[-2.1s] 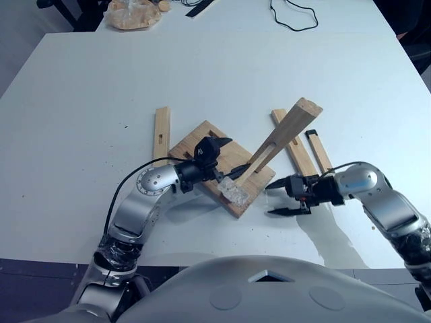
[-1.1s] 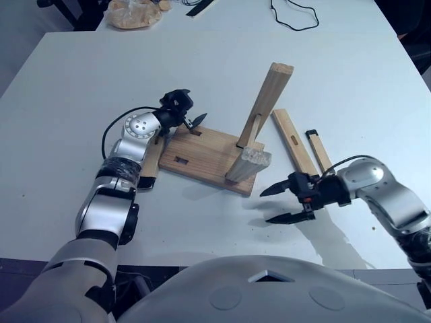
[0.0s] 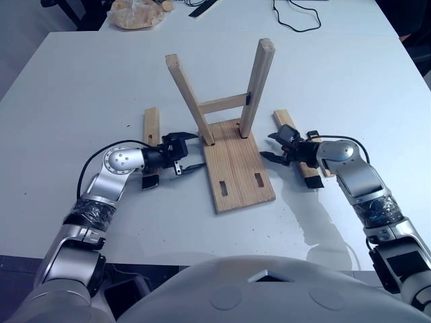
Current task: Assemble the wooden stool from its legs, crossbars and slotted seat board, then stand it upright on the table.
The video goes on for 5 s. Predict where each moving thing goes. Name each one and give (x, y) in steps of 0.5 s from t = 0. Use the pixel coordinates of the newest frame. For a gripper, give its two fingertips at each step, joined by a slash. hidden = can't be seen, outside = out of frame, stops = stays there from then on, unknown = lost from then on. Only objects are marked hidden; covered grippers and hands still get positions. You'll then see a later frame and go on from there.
short wooden crossbar with black tips: (321, 153) (321, 153) (321, 153) (321, 153) (320, 150) (319, 133) (319, 115) (263, 123) (247, 131) (213, 125) (158, 116)
left gripper: (199, 136)/(206, 164) (191, 131)/(203, 157) (178, 133)/(193, 155) (182, 136)/(199, 158) (188, 135)/(206, 156) (197, 120)/(216, 141) (205, 104)/(226, 125) (252, 106)/(266, 136) (257, 108)/(264, 127) (220, 106)/(227, 121) (163, 102)/(170, 114)
right gripper: (267, 136)/(259, 153) (265, 142)/(257, 159) (311, 122)/(297, 141) (321, 134)/(306, 150) (329, 141)/(314, 154) (326, 127)/(315, 139) (323, 112)/(317, 123) (270, 119)/(266, 135) (258, 126)/(251, 144) (257, 131)/(252, 149) (258, 137)/(256, 154)

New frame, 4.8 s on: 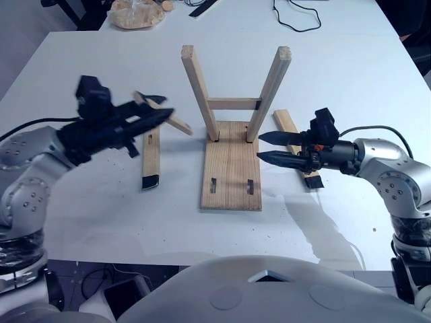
short wooden crossbar with black tips: (163, 113) (151, 122) (140, 130) (147, 149) (154, 153) (157, 154) (156, 156) (156, 158) (154, 160) (154, 160) (159, 157)
slotted wooden leg with black tip: (151, 148) (152, 148) (153, 147) (162, 167) (164, 172) (167, 173) (168, 175) stops
left gripper: (167, 98)/(175, 110) (156, 108)/(163, 120) (145, 118)/(151, 130) (155, 139)/(157, 151) (163, 142)/(166, 154) (169, 154)/(175, 169) (169, 133)/(179, 152) (169, 103)/(181, 125) (169, 83)/(184, 107) (175, 117)/(189, 136) (194, 190)/(203, 212)

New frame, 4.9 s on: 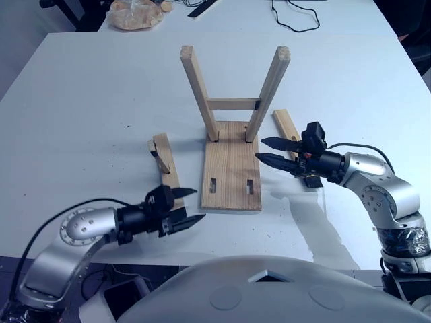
short wooden crossbar with black tips: (159, 157) (160, 155) (160, 152) (158, 148) (146, 137) (77, 19) (160, 85) (175, 115) (207, 97) (240, 153) (234, 159)
slotted wooden leg with black tip: (170, 178) (169, 174) (168, 170) (166, 165) (162, 154) (155, 44) (262, 104) (265, 119) (280, 108) (293, 149) (285, 154)
left gripper: (197, 191)/(206, 215) (183, 183)/(193, 203) (168, 176)/(180, 192) (155, 168)/(168, 180) (151, 158)/(164, 167) (135, 63)/(160, 89) (209, 128)/(225, 157) (217, 140)/(233, 166) (190, 153)/(201, 178) (181, 159)/(194, 182) (184, 165)/(196, 188)
right gripper: (261, 140)/(255, 155) (260, 142)/(254, 156) (260, 143)/(254, 158) (260, 144)/(254, 158) (261, 142)/(255, 156) (260, 104)/(261, 126) (251, 116)/(246, 143) (228, 122)/(230, 149) (248, 106)/(249, 131) (269, 148)/(270, 168) (263, 152)/(264, 172)

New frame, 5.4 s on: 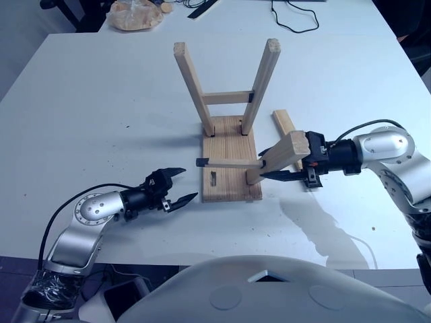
slotted wooden seat board with two joined legs: (230, 131) (222, 128) (218, 126) stops
short wooden crossbar with black tips: (230, 164) (223, 159) stops
slotted wooden leg with black tip: (279, 157) (270, 151) (267, 146) stops
slotted wooden leg with black tip: (297, 148) (297, 148) (297, 148) (297, 148) (296, 147) (296, 141) (301, 120) (317, 50) (292, 31) (260, 44) (248, 47)
left gripper: (187, 170)/(198, 192) (186, 171)/(197, 194) (185, 172)/(196, 195) (183, 173)/(195, 195) (179, 170)/(191, 191) (174, 164)/(187, 186) (160, 131)/(178, 152) (144, 15)/(180, 38) (245, 0)/(275, 36) (262, 1)/(289, 21) (273, 3)/(281, 39)
right gripper: (258, 155)/(259, 175) (250, 149)/(253, 169) (259, 146)/(260, 167) (289, 147)/(282, 169) (305, 149)/(288, 167) (310, 149)/(293, 161) (319, 137)/(300, 145) (335, 83)/(311, 94) (317, 63)/(295, 93) (306, 86)/(293, 123) (304, 86)/(292, 122)

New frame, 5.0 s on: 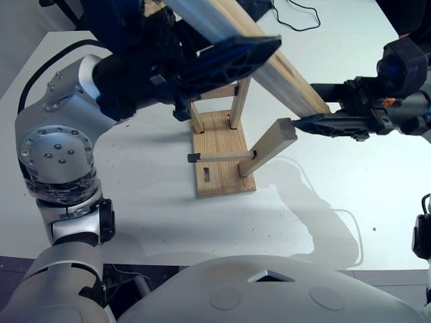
slotted wooden seat board with two joined legs: (219, 125) (219, 125) (219, 125) (219, 125) (220, 124) (221, 124) (223, 120) (226, 115) (230, 110) (229, 111) (233, 116)
short wooden crossbar with black tips: (222, 157) (222, 157) (222, 157) (222, 157) (227, 156) (228, 155) (234, 149) (242, 141) (247, 135) (242, 137) (237, 146)
slotted wooden leg with black tip: (269, 146) (269, 146) (269, 146) (270, 146) (274, 144) (276, 143) (280, 134) (285, 125) (290, 120) (285, 123) (283, 138)
slotted wooden leg with black tip: (248, 47) (240, 39) (124, 54) (140, 130) (152, 140) (165, 152) (173, 152) (180, 148) (191, 140) (187, 135) (189, 141)
left gripper: (273, 3)/(281, 39) (223, 0)/(251, 9) (106, 22)/(131, 36) (150, 112)/(157, 133) (163, 122)/(170, 144) (175, 135)/(182, 157) (181, 136)/(187, 158) (187, 134)/(193, 155) (199, 128)/(204, 148) (197, 126)/(200, 145) (201, 132)/(202, 153)
right gripper: (304, 86)/(292, 122) (317, 66)/(311, 106) (335, 70)/(334, 90) (324, 84)/(321, 105) (322, 86)/(319, 107) (318, 89)/(315, 111) (316, 91)/(313, 113) (315, 92)/(311, 115) (317, 91)/(310, 115) (327, 72)/(322, 90) (282, 103)/(274, 120)

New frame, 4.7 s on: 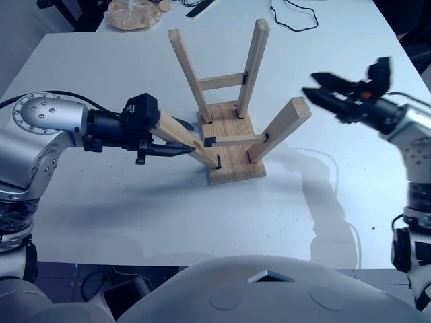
slotted wooden seat board with two joined legs: (228, 112) (237, 119) (249, 120) (239, 102) (239, 96) (240, 97) (238, 97) (232, 98) (231, 99) (229, 100) (223, 108)
short wooden crossbar with black tips: (236, 141) (237, 149) (250, 153) (253, 124) (260, 112) (260, 115) (257, 118) (249, 120) (246, 121) (244, 123) (252, 129)
slotted wooden leg with black tip: (280, 129) (284, 143) (298, 149) (295, 109) (300, 94) (301, 99) (297, 103) (288, 104) (285, 106) (283, 107) (288, 108)
slotted wooden leg with black tip: (183, 139) (193, 143) (207, 144) (214, 123) (224, 112) (225, 115) (223, 116) (214, 118) (211, 119) (208, 120) (221, 137)
left gripper: (194, 129)/(196, 149) (206, 134)/(206, 155) (221, 137)/(220, 158) (224, 115)/(230, 132) (233, 105)/(240, 121) (233, 109)/(240, 125) (230, 110)/(237, 126) (222, 111)/(228, 128) (220, 112)/(225, 130) (217, 113)/(222, 131) (235, 124)/(242, 149)
right gripper: (310, 75)/(302, 90) (263, 122)/(256, 140) (259, 129)/(251, 145) (329, 37)/(297, 42) (292, 15)/(254, 26) (258, 66)/(234, 85) (274, 29)/(241, 47) (291, 59)/(265, 76) (332, 69)/(307, 83) (321, 73)/(296, 86) (297, 85)/(275, 100)

